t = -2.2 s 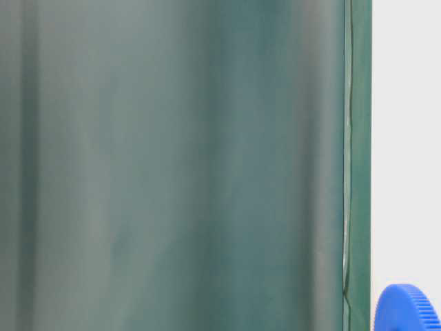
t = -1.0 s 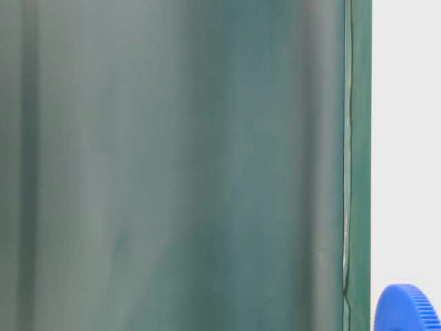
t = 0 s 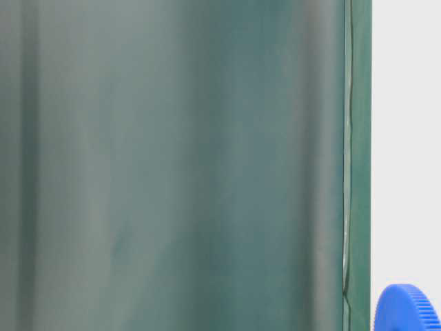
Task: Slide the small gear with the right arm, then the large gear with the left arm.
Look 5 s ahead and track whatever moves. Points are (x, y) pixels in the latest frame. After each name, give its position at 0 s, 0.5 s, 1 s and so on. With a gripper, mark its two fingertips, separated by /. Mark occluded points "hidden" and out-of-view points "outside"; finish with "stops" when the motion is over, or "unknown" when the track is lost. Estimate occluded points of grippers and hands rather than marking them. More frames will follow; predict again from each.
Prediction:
small blue gear: hidden hidden hidden hidden (411, 0) (411, 0) (410, 14) (409, 80) (412, 201) (413, 233) (413, 244)
right gripper: outside outside outside outside outside outside outside (389, 81)/(389, 77) (391, 204)/(391, 200) (392, 236)/(392, 232) (392, 248)/(392, 244)

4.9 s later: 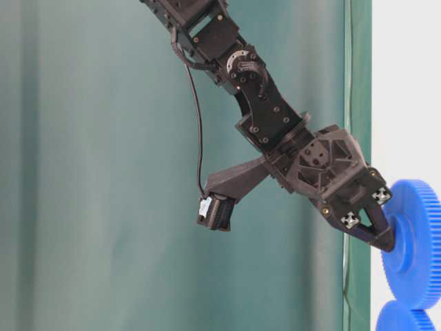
small blue gear: (413, 244) (413, 244) (413, 244) (416, 234) (418, 198) (420, 93) (416, 2) (404, 0) hidden hidden hidden
right gripper: (392, 248)/(392, 244) (392, 248)/(392, 244) (392, 248)/(392, 244) (395, 238)/(395, 234) (397, 201)/(397, 197) (401, 114)/(401, 110) outside outside outside outside outside

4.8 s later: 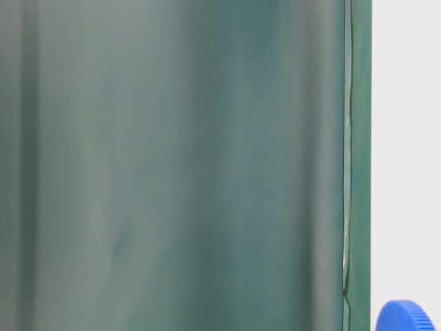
large blue gear: (410, 330) (410, 330) (410, 330) (410, 330) (410, 330) (410, 330) (409, 330) (408, 330) (407, 330) (403, 252) (404, 139)
left gripper: outside outside outside outside outside outside outside outside outside (379, 225)/(378, 221) (382, 139)/(381, 135)

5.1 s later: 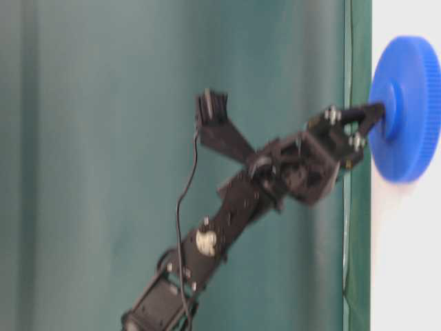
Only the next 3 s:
large blue gear: (405, 109) (405, 76) (406, 43) (406, 35) (407, 44) (412, 113) (413, 252)
left gripper: (383, 110)/(382, 105) (384, 74)/(383, 70) (385, 39)/(384, 35) (385, 30)/(384, 27) (386, 40)/(385, 37) (390, 115)/(389, 111) (391, 252)/(390, 248)

